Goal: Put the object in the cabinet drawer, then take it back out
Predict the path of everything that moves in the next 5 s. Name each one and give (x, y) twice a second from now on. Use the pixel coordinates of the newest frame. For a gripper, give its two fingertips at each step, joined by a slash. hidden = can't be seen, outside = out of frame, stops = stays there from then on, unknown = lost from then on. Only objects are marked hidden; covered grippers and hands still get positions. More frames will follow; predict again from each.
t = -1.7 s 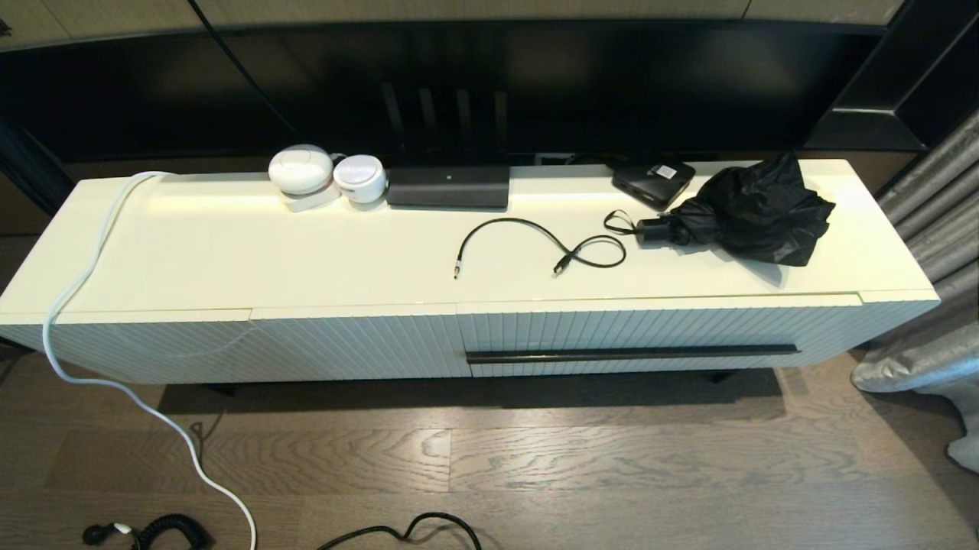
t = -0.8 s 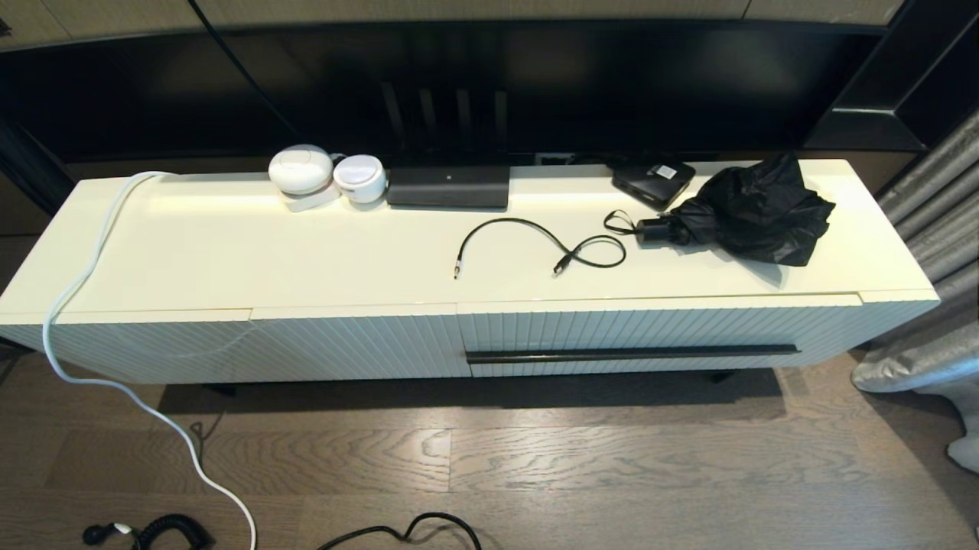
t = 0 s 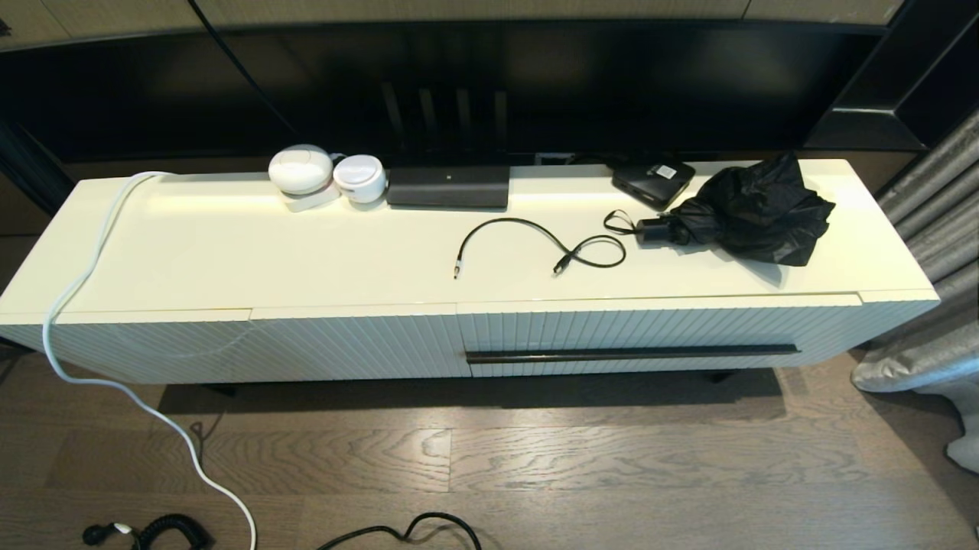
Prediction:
robot's right gripper: outside outside (829, 370)/(830, 368) (772, 412)/(772, 409) (706, 382)/(706, 380) (670, 387)/(669, 386) (650, 383)/(650, 382) (635, 392)/(635, 390) (637, 386)/(637, 385) (641, 401)/(643, 364) (640, 414)/(640, 357)

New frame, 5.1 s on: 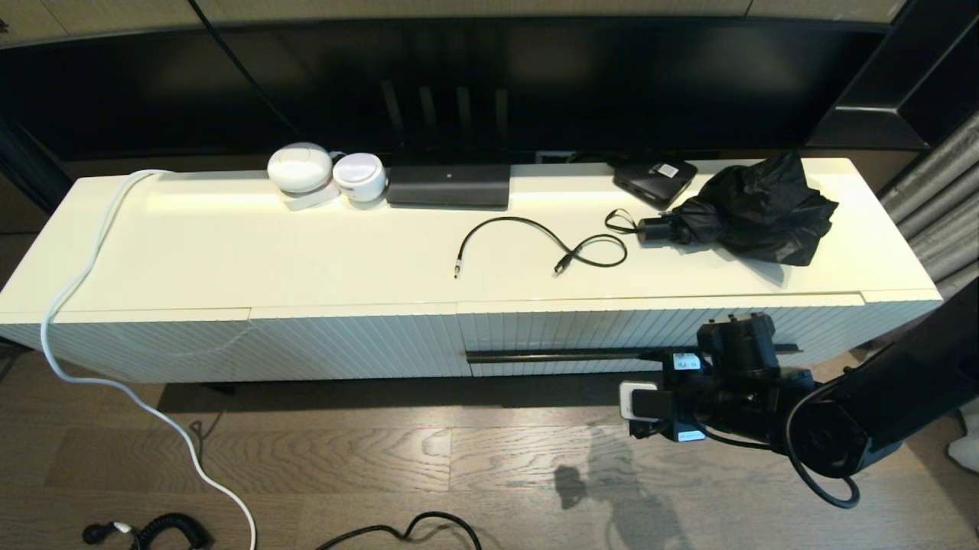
robot's right gripper: (640, 414)/(639, 356) (631, 422)/(629, 359) (624, 417)/(623, 353) (618, 414)/(617, 353) (615, 411)/(615, 350) (614, 405)/(615, 345) (611, 405)/(612, 346) (611, 404)/(612, 346) (614, 410)/(614, 351) (619, 422)/(618, 361) (625, 436)/(622, 373)

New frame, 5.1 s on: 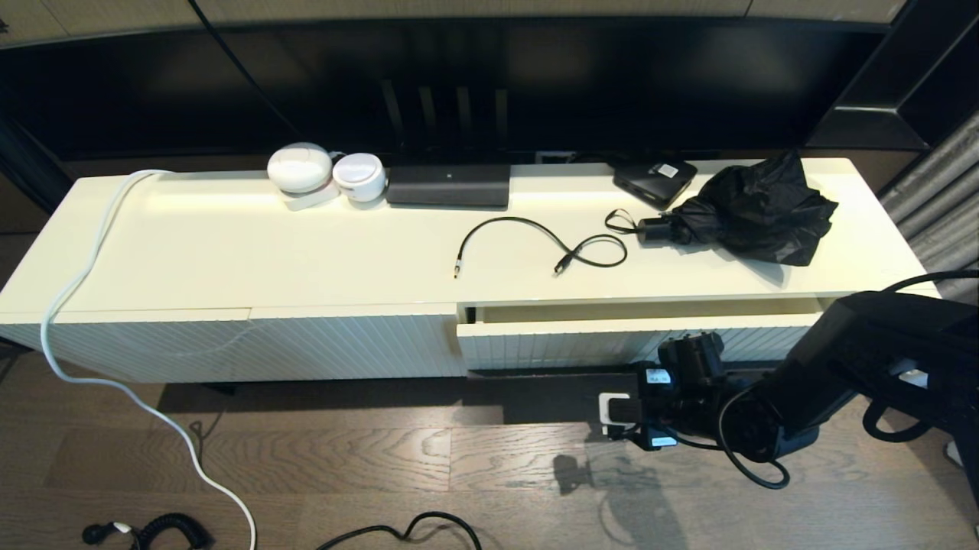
robot's right gripper: (626, 438)/(623, 375) (636, 443)/(631, 376) (669, 441)/(665, 375) (767, 431)/(766, 428) (730, 378)/(730, 376) (664, 329)/(664, 328) (647, 314)/(647, 312) (640, 312)/(640, 310) (632, 309)/(633, 307) stops

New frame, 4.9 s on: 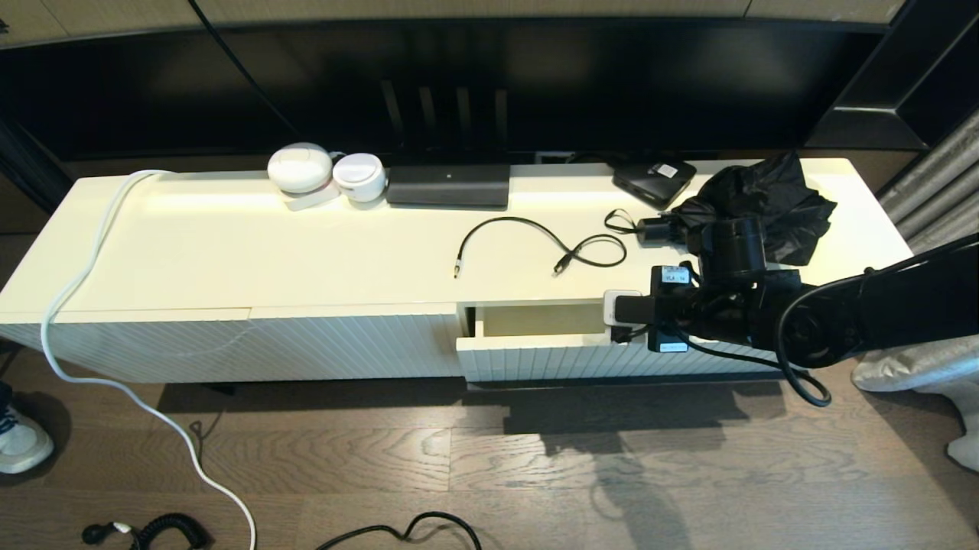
white ribbed cabinet drawer: (652, 342) (652, 342) (653, 343) (656, 350) (660, 358) (663, 365) (665, 373) (664, 370) stops
robot's right gripper: (630, 302)/(630, 300) (632, 309)/(632, 308) (637, 320)/(637, 319) (650, 343)/(649, 342) (658, 363)/(658, 362) (674, 393)/(673, 391) (690, 418)/(689, 416) (697, 430)/(696, 428) (688, 386)/(688, 385) (711, 340)/(711, 338) (743, 325)/(743, 323)

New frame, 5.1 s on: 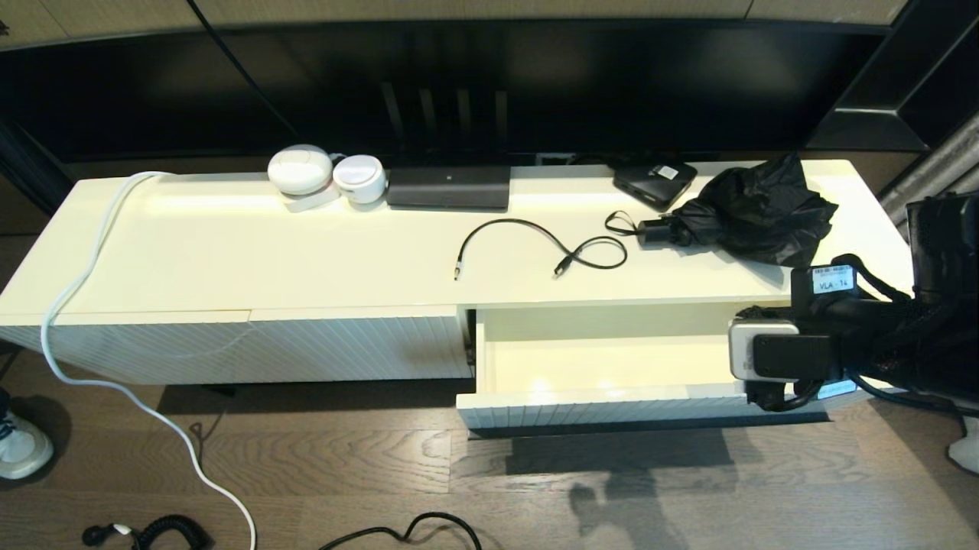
robot's right gripper: (744, 321)/(744, 319) (742, 322)/(742, 320) (733, 320)/(732, 318) (730, 279)/(729, 278) (740, 250)/(740, 235) (744, 265)/(744, 210) (714, 250)/(718, 185) (708, 248)/(712, 181) (704, 252)/(709, 185) (697, 248)/(702, 182) (694, 249)/(700, 184)

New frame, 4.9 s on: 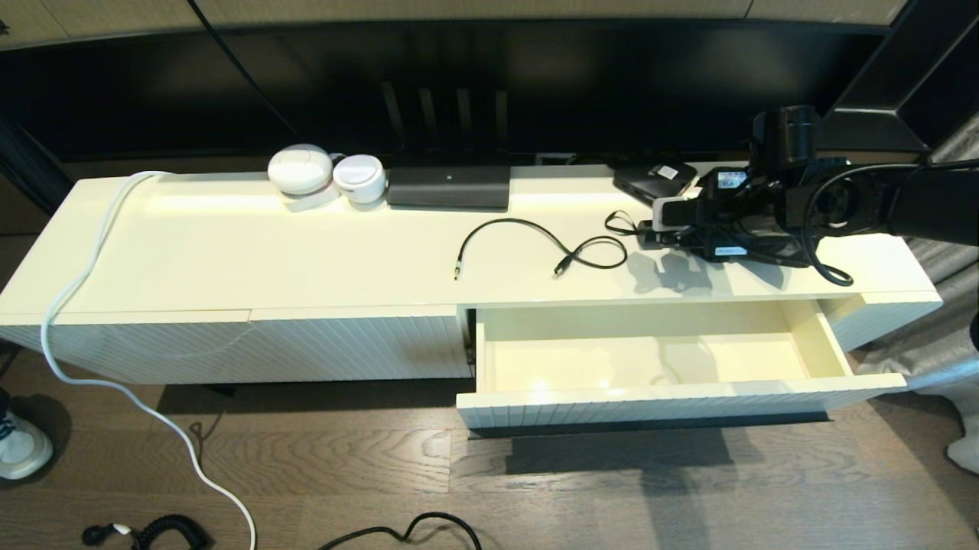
black folding umbrella: (748, 214) (748, 214) (748, 214) (748, 214) (748, 214) (748, 214) (747, 211) (745, 208) (747, 205) (754, 201) (770, 198)
robot's right gripper: (694, 250)/(700, 185) (697, 244)/(703, 178) (696, 244)/(702, 177) (693, 249)/(699, 183) (693, 249)/(699, 183) (693, 247)/(700, 180) (695, 241)/(701, 182) (698, 217)/(699, 211) (698, 221)/(698, 214) (721, 197)/(722, 191) (766, 191)/(767, 186)

